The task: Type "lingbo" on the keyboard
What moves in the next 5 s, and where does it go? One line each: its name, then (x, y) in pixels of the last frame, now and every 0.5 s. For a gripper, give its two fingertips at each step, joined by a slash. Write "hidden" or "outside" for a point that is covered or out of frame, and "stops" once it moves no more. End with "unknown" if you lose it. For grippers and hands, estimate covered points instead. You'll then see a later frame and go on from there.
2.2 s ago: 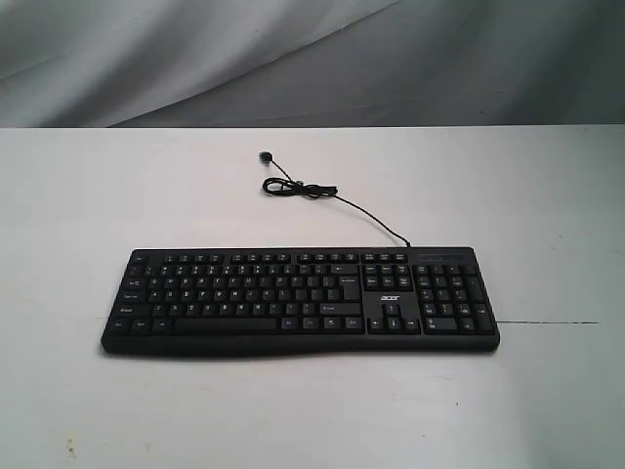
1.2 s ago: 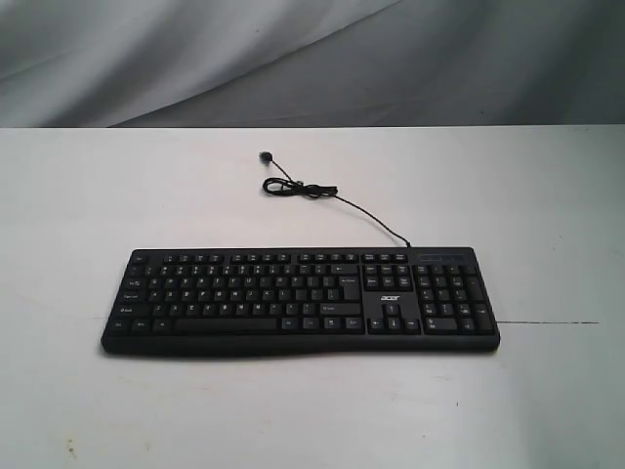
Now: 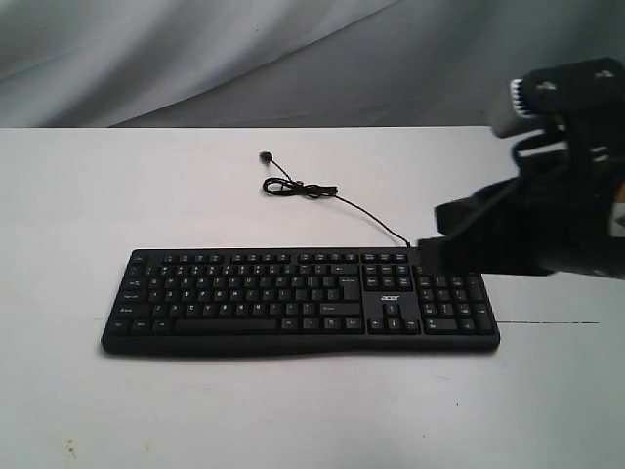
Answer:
robot's right gripper: (444, 216)/(444, 216) (301, 217)/(301, 217) (268, 249)/(268, 249) (263, 275)/(263, 275) (284, 282)/(284, 282) (275, 275)/(275, 275) (285, 286)/(285, 286) (282, 282)/(282, 282) (277, 283)/(277, 283) (275, 277)/(275, 277) (262, 269)/(262, 269)

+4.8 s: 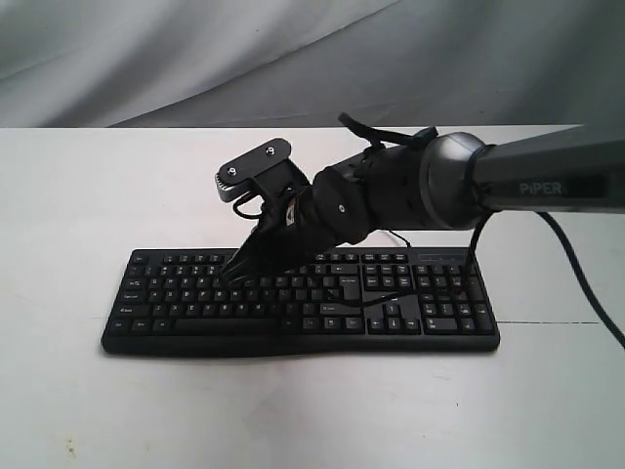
robot's right gripper: (258, 255)/(258, 255) (262, 269)/(262, 269) (259, 271)/(259, 271) (261, 279)/(261, 279) (239, 280)/(239, 280) (230, 305)/(230, 305) (236, 299)/(236, 299) (238, 305)/(238, 305) (237, 299)/(237, 299) (217, 270)/(217, 270) (210, 287)/(210, 287)

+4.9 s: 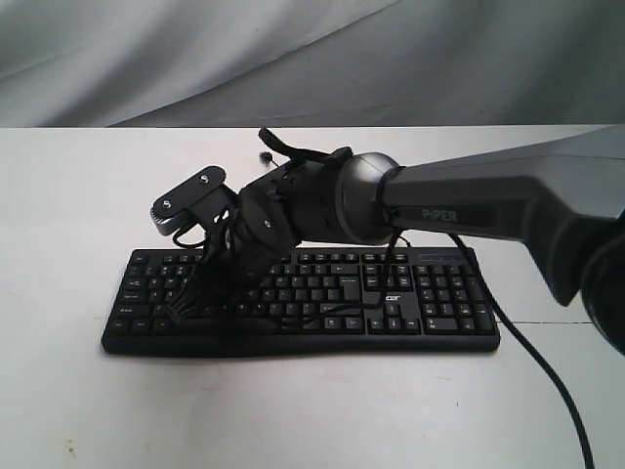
robot's right gripper: (212, 284)/(212, 284) (211, 290)/(211, 290) (212, 292)/(212, 292) (215, 278)/(215, 278) (214, 291)/(214, 291) (215, 295)/(215, 295) (217, 298)/(217, 298) (219, 305)/(219, 305) (246, 265)/(246, 265) (277, 267)/(277, 267) (275, 272)/(275, 272)

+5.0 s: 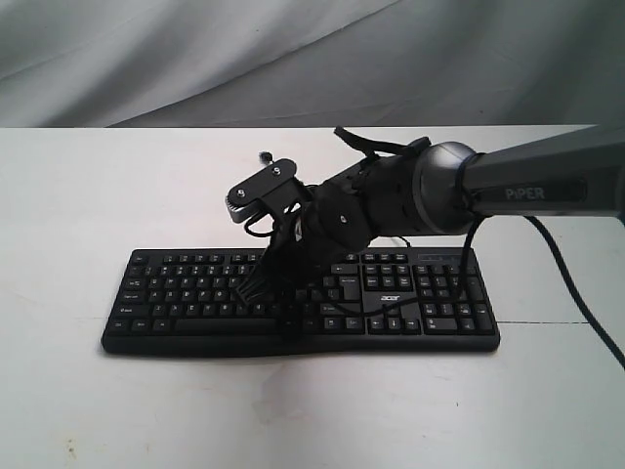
robot's right gripper: (275, 272)/(275, 272) (275, 276)/(275, 276) (275, 239)/(275, 239) (370, 210)/(370, 210) (468, 238)/(468, 238) (518, 217)/(518, 217) outside outside outside outside outside

